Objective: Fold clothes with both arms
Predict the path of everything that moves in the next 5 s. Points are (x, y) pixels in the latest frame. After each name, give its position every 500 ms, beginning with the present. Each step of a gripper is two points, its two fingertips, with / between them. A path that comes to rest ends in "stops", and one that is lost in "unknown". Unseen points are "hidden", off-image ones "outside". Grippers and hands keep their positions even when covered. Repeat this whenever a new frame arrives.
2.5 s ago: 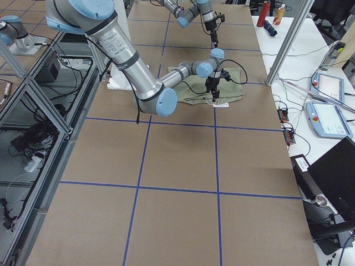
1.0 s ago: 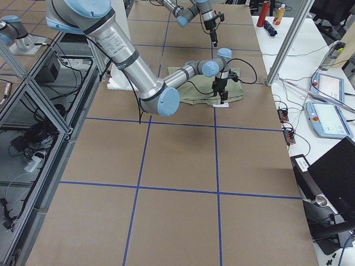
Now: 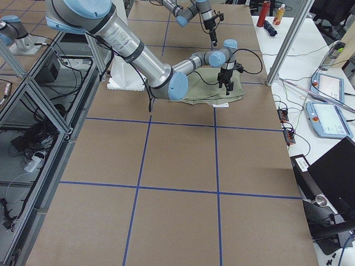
robot's left gripper: (216, 44)/(215, 47) (216, 44)/(215, 47) (216, 44)/(215, 47) (216, 44)/(215, 47) (216, 44)/(215, 47) (216, 44)/(215, 47) (213, 45)/(213, 48) (201, 51)/(202, 53) (183, 61)/(186, 64) (169, 64)/(172, 69) (168, 66)/(172, 70)
robot's right gripper: (220, 89)/(227, 96) (220, 92)/(226, 99) (220, 94)/(226, 101) (222, 97)/(229, 104) (223, 101)/(230, 108) (225, 100)/(232, 107) (224, 91)/(231, 98) (214, 85)/(221, 94) (209, 84)/(215, 94) stops

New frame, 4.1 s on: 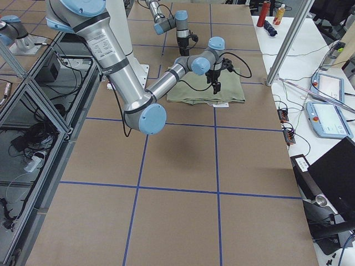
robot's left gripper: (179, 62)/(183, 66) (168, 64)/(172, 69) (168, 66)/(172, 71) (168, 67)/(172, 72) (168, 69)/(171, 72) (169, 69)/(171, 72) (170, 70)/(170, 70) (168, 67)/(168, 67) (167, 66)/(167, 66) stops
robot's right gripper: (209, 83)/(215, 93) (208, 83)/(214, 93) (208, 83)/(214, 93) (208, 84)/(214, 94) (208, 84)/(213, 94) (208, 85)/(213, 95) (207, 86)/(213, 96) (199, 82)/(202, 92) (182, 81)/(178, 91) (171, 88)/(165, 96) (167, 88)/(161, 96)

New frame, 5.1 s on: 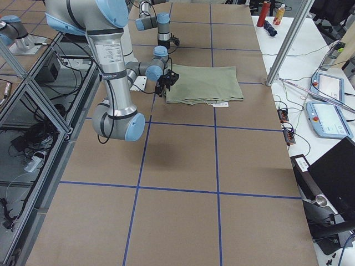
olive green shirt: (203, 85) (203, 85) (203, 85) (203, 85) (203, 85) (203, 85) (203, 85) (203, 85) (202, 85) (201, 84) (195, 82)
robot's right gripper: (167, 88)/(161, 96) (168, 88)/(161, 96) (168, 89)/(161, 96) (171, 87)/(163, 95) (173, 90)/(164, 96) (170, 92)/(161, 98) (170, 92)/(161, 98) (170, 92)/(160, 98) (168, 94)/(162, 97) (167, 93)/(166, 93) (167, 89)/(167, 89)

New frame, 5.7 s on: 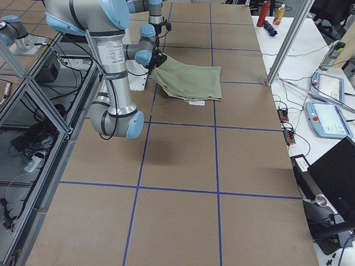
robot's left gripper: (156, 53)/(156, 53) (152, 50)/(152, 51) (163, 53)/(163, 53) (178, 54)/(178, 54) (191, 60)/(191, 60) (197, 61)/(197, 61) (206, 59)/(207, 61) (212, 52)/(216, 56) (221, 29)/(221, 34) (216, 6)/(214, 12) outside
robot's right gripper: (153, 70)/(153, 70) (148, 69)/(148, 69) (159, 73)/(159, 74) (178, 75)/(178, 76) (196, 82)/(195, 82) (201, 84)/(201, 84) (209, 86)/(206, 88) (222, 86)/(213, 94) (234, 102)/(230, 113) (232, 120)/(234, 134) (222, 115)/(227, 129)

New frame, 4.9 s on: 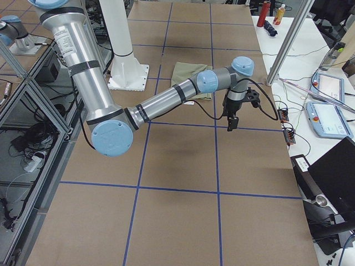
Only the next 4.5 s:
robot's left gripper: outside/(203, 0) outside outside outside stops
robot's right gripper: (223, 115)/(228, 129) (215, 126)/(219, 140) (212, 133)/(215, 147) (208, 144)/(208, 160) (198, 164)/(197, 182) (196, 176)/(194, 196) (198, 175)/(196, 195) stops

